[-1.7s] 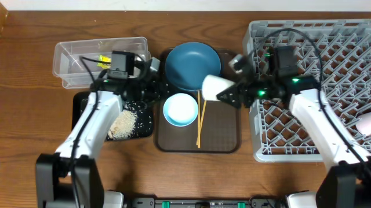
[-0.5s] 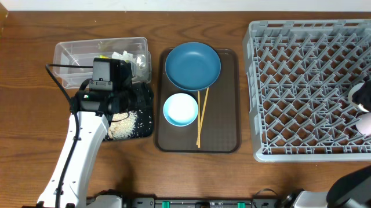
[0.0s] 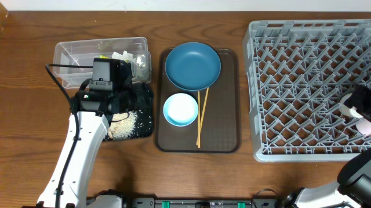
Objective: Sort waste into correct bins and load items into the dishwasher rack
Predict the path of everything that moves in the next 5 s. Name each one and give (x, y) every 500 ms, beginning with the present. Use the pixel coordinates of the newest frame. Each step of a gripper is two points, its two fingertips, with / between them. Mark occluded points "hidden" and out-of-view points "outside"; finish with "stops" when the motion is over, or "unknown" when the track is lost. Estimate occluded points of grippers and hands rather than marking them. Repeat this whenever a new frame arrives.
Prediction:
small light blue bowl: (180, 109) (180, 109) (180, 109) (181, 110) (182, 110) (193, 104) (251, 73) (308, 41) (354, 16) hidden hidden
robot's left gripper: (140, 97)/(153, 94) (140, 97)/(153, 94) (128, 108)/(143, 104) (115, 112)/(132, 105) (97, 119)/(115, 109) stops
robot's right gripper: (348, 103)/(365, 113) (344, 90)/(364, 104) (299, 65)/(318, 72) (219, 84)/(238, 79) (195, 105)/(207, 102) (197, 109)/(198, 109) (234, 73)/(234, 73) (328, 31)/(328, 31) outside outside outside

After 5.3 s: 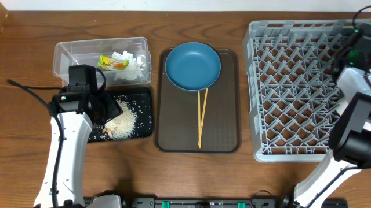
dark blue plate: (192, 66) (192, 66) (192, 66) (192, 66) (192, 66) (194, 74) (224, 42) (290, 38) (342, 37) (335, 40) (327, 42)
wooden chopstick: (199, 117) (199, 117) (199, 117) (199, 117) (199, 117) (200, 121) (188, 117) (184, 116) (181, 116) stops
robot's right gripper: outside (355, 56)/outside (330, 45)/(354, 42) (234, 47)/(250, 44) (212, 63)/(225, 61) (220, 70)/(220, 70) (259, 33)/(259, 33) (341, 7)/(341, 7) outside (362, 23)/(362, 23) (324, 37)/(334, 33)

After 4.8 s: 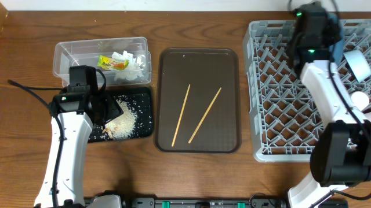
wooden chopstick: (205, 116) (205, 116) (205, 116) (205, 116) (205, 116) (206, 116) (210, 117) (226, 91) hidden hidden hidden
robot's right gripper: (332, 32)/(337, 29) (319, 41)/(337, 35) (284, 38)/(308, 28) (213, 78)/(227, 71) (196, 111)/(212, 109) (199, 119)/(212, 119) (209, 116)/(211, 116) (224, 94)/(224, 94) (268, 79)/(268, 79) (262, 95)/(263, 95) (259, 99)/(265, 99)

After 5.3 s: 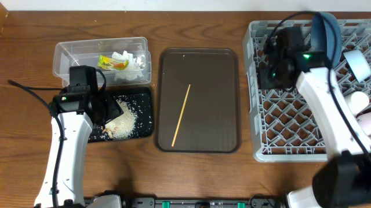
wooden chopstick: (181, 116) (183, 116) (186, 117) (189, 118) (205, 119) (209, 119) (207, 117) (205, 114) (237, 86) (266, 90) (263, 103)
robot's right gripper: (258, 80)/(270, 79) (210, 82)/(225, 78) (178, 112)/(192, 107) (187, 118)/(195, 116) (208, 113)/(214, 112) (206, 117)/(213, 116) (204, 121)/(204, 121) (202, 118)/(202, 118) (243, 83)/(243, 83) (268, 94)/(268, 94) (260, 103)/(263, 104)

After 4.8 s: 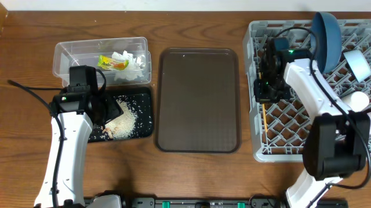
robot's left gripper: (97, 121)/(115, 110) (98, 120)/(116, 110) (132, 103)/(152, 99) (131, 121)/(151, 120) (114, 138)/(136, 137) stops
robot's right gripper: (262, 102)/(262, 102) (260, 103)/(266, 103) (248, 73)/(277, 72) (255, 86)/(283, 88) (263, 109)/(293, 109) (265, 121)/(296, 122) (265, 121)/(296, 122) (272, 125)/(304, 126) (273, 121)/(306, 121) (273, 117)/(304, 118) (273, 117)/(304, 118)

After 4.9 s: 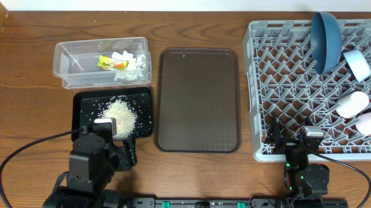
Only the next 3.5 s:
robot's left gripper: (112, 139)/(134, 138) (112, 139)/(134, 138) (112, 139)/(134, 138) (110, 134)/(132, 132) (111, 119)/(131, 118) stops

